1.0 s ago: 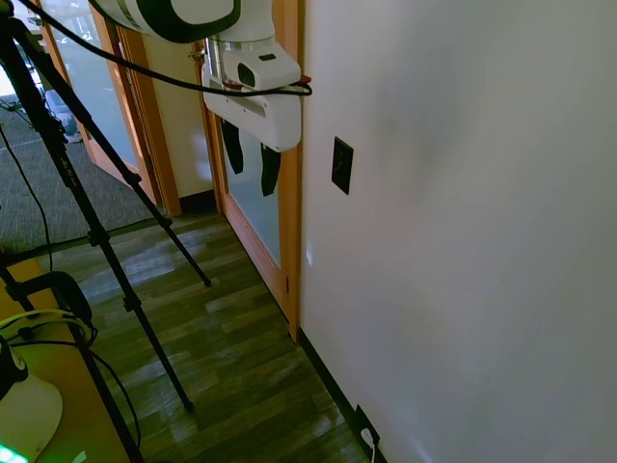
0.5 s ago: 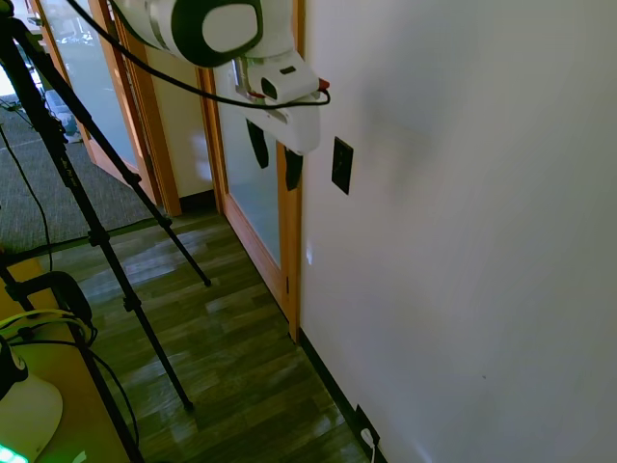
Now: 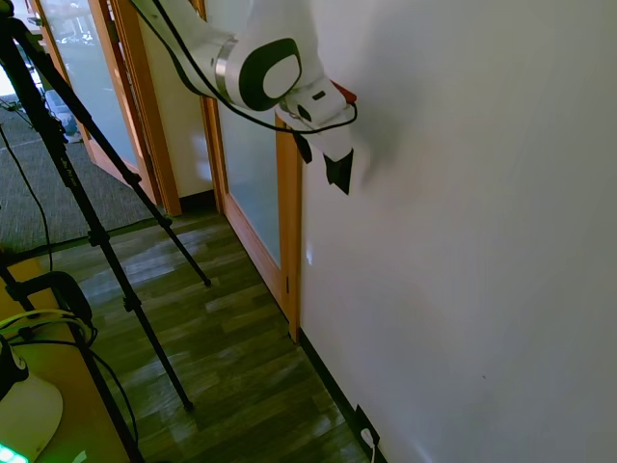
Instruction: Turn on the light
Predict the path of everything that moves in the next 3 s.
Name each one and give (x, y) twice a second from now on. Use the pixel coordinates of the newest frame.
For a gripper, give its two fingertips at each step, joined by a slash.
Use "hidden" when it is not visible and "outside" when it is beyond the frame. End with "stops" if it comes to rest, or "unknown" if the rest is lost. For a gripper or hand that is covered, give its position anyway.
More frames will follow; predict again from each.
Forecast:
robot gripper: (308, 162)/(332, 183) (326, 165)/(348, 183) (327, 169)/(344, 183) (334, 178)/(341, 183) (337, 175)/(340, 178) (339, 169)/(342, 171) (340, 167)/(343, 169)

